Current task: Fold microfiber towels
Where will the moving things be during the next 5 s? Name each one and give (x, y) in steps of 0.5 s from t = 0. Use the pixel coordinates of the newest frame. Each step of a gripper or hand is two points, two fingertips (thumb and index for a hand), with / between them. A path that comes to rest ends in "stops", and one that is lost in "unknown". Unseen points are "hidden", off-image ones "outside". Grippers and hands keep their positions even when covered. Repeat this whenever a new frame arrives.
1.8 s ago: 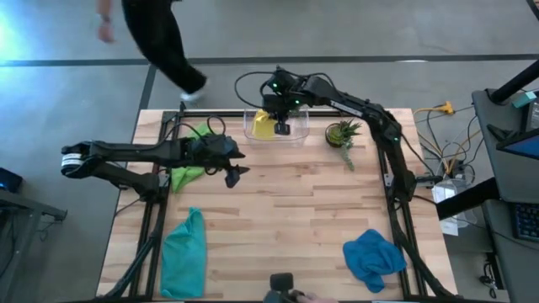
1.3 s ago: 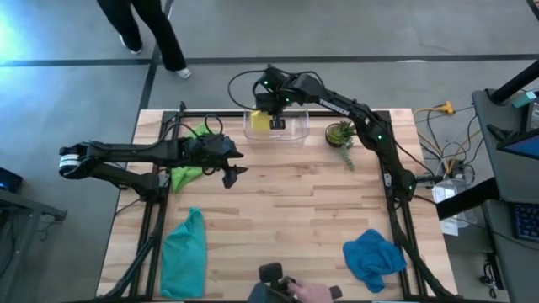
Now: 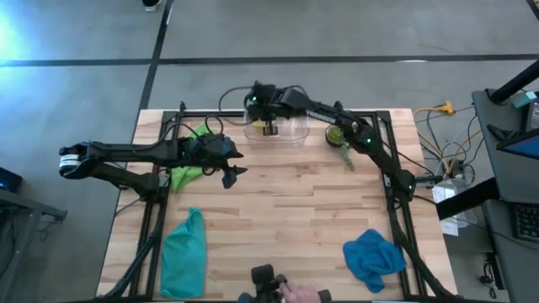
hand on the right: (281, 286)/(290, 283) (278, 297)/(286, 293) outside outside (296, 300)/(302, 296) outside (300, 291)/(307, 287) (308, 281)/(313, 276) (306, 276)/(312, 271) (299, 276)/(306, 272) (308, 286)/(314, 282)
robot's left gripper: (243, 156)/(247, 168) (243, 156)/(247, 168) (243, 156)/(247, 169) (243, 157)/(247, 169) (243, 157)/(247, 169) (243, 156)/(247, 168) (243, 156)/(247, 168) (239, 145)/(246, 149) (240, 130)/(246, 131) stops
robot's right gripper: (263, 113)/(263, 113) (261, 122)/(261, 121) (261, 139)/(261, 135) (265, 131)/(265, 122) (265, 131)/(265, 128) (262, 136)/(263, 133) (267, 129)/(267, 126) (279, 124)/(279, 122) (278, 122)/(279, 121) (272, 122)/(272, 121) (273, 121)/(274, 120)

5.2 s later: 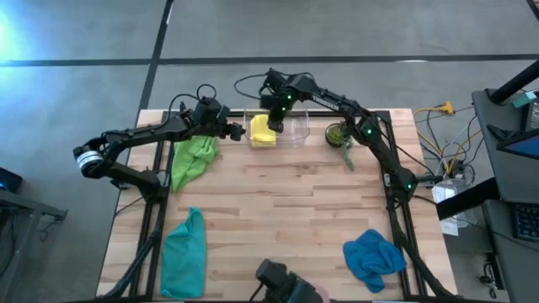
hand on the right: (314, 291)/(319, 287) (293, 295)/(301, 292) (284, 298)/(292, 295) outside outside outside outside outside outside outside outside
robot's left gripper: (239, 129)/(245, 131) (240, 129)/(246, 130) (240, 128)/(246, 129) (240, 128)/(246, 129) (240, 128)/(246, 129) (241, 129)/(246, 130) (244, 136)/(250, 137) (246, 129)/(252, 129) (246, 118)/(252, 119) (240, 124)/(245, 126) (217, 154)/(220, 159)
robot's right gripper: (267, 127)/(267, 126) (257, 135)/(257, 134) (258, 140)/(258, 139) (257, 141)/(257, 140) (259, 144)/(259, 144) (257, 133)/(257, 133) (272, 116)/(272, 116) (277, 103)/(277, 103) (288, 84)/(289, 84) (306, 112)/(306, 111) (298, 157)/(298, 157)

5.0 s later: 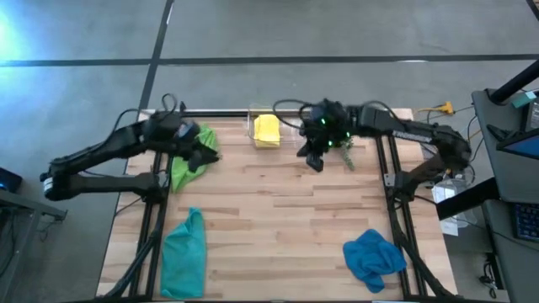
green microfiber towel: (194, 157) (194, 157) (194, 157) (194, 157) (194, 157) (196, 155) (205, 148) (222, 149) (241, 159) (256, 149) (263, 162)
robot's left gripper: (217, 154)/(220, 159) (207, 174)/(210, 180) (205, 154)/(213, 157) (210, 129)/(218, 131) (203, 129)/(211, 131) (206, 132)/(207, 132) (206, 120)/(206, 120) (212, 128)/(212, 128) (232, 126)/(232, 126) (250, 114)/(250, 114) (264, 139)/(264, 139)
robot's right gripper: (298, 157)/(298, 157) (292, 171)/(292, 171) (293, 173)/(293, 173) (298, 169)/(298, 169) (299, 165)/(299, 165) (301, 163)/(301, 163) (303, 162)/(303, 162) (301, 152)/(301, 152) (285, 162)/(285, 160) (265, 187)/(265, 177) (260, 185)/(262, 174)

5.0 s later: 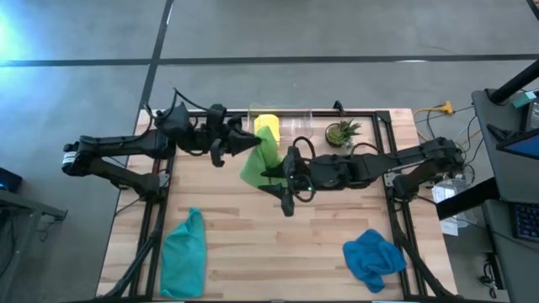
green microfiber towel: (263, 162) (261, 171) (257, 183) (267, 186) (267, 193) (268, 191) (270, 187) (270, 185) (268, 188) (269, 192) (271, 195)
robot's left gripper: (264, 139)/(264, 139) (258, 158)/(258, 158) (258, 158)/(258, 158) (265, 164)/(265, 164) (265, 169)/(265, 169) (266, 168)/(266, 168) (265, 168)/(265, 168) (266, 170)/(266, 170) (265, 173)/(265, 173) (265, 175)/(265, 175) (263, 178)/(263, 178)
robot's right gripper: (260, 185)/(262, 174) (274, 179)/(277, 168) (275, 180)/(278, 169) (268, 181)/(269, 169) (272, 187)/(271, 174) (276, 193)/(274, 181) (275, 180)/(275, 169) (273, 168)/(274, 158) (274, 168)/(274, 158) (268, 173)/(268, 165) (266, 175)/(266, 172)

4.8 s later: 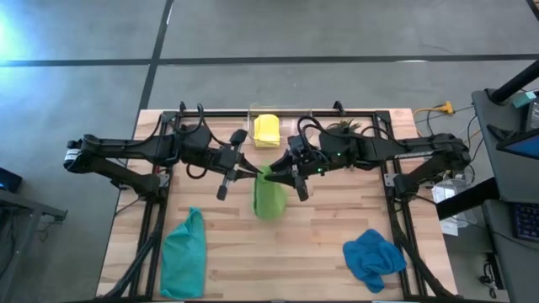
green microfiber towel: (269, 194) (272, 195) (280, 192) (285, 186) (288, 174) (293, 158) (299, 140) (306, 127) (307, 124) (306, 124) (302, 125)
robot's left gripper: (264, 176)/(264, 176) (263, 173)/(263, 173) (263, 166)/(263, 171) (276, 171)/(276, 185) (277, 181)/(280, 194) (277, 192)/(281, 206) (282, 172)/(291, 182) (287, 159)/(298, 167) (286, 150)/(298, 158) (282, 142)/(294, 148) (276, 133)/(279, 134)
robot's right gripper: (266, 177)/(265, 171) (268, 176)/(268, 176) (283, 167)/(283, 167) (287, 153)/(287, 153) (291, 136)/(291, 136) (304, 109)/(304, 109) (312, 93)/(312, 93) (319, 83)/(319, 83) stops

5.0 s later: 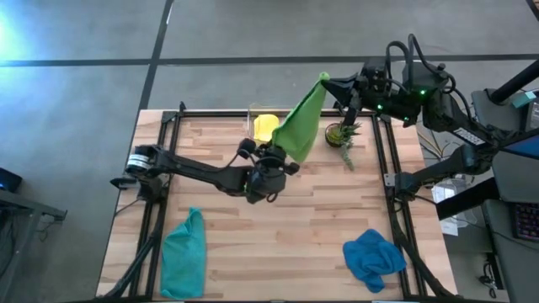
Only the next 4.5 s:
green microfiber towel: (302, 125) (286, 133) (278, 153) (269, 175) (265, 183) (281, 180) (294, 177) (292, 176) (285, 175) (284, 177)
robot's left gripper: (276, 133)/(279, 134) (249, 138)/(251, 139) (251, 165)/(251, 166) (244, 181)/(244, 181) (243, 187)/(243, 187) (240, 185)/(240, 192) (246, 185)/(246, 190) (278, 156)/(282, 166) (272, 140)/(280, 149) (276, 143)/(281, 151)
robot's right gripper: (322, 82)/(322, 82) (328, 98)/(328, 98) (310, 111)/(310, 111) (302, 153)/(302, 153) (295, 155)/(295, 155) (295, 154)/(295, 154) (295, 153)/(295, 153) (290, 148)/(290, 148) (286, 152)/(286, 152) (286, 152)/(286, 152)

